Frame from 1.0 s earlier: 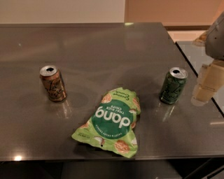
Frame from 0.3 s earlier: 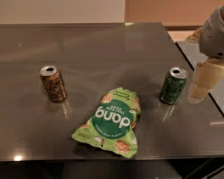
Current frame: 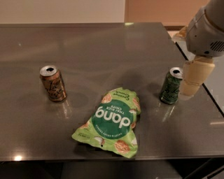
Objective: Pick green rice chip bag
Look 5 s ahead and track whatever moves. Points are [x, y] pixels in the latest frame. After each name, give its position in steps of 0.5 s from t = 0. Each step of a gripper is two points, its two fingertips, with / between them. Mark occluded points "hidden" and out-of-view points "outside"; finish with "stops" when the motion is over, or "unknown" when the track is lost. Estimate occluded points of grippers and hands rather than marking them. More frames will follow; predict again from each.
green rice chip bag: [111, 122] [111, 122] [111, 122] [111, 122] [111, 122] [111, 122] [111, 122] [112, 121] [114, 119] [122, 106] [128, 91]
robot gripper: [172, 39]/[183, 99] [149, 42]/[167, 100] [128, 50]/[156, 106] [116, 62]/[150, 118] [107, 75]/[145, 127] [103, 83]/[142, 131] [99, 88]/[140, 134] [102, 96]/[133, 130] [106, 100]/[130, 122] [113, 92]/[138, 109] [120, 76]/[147, 96]

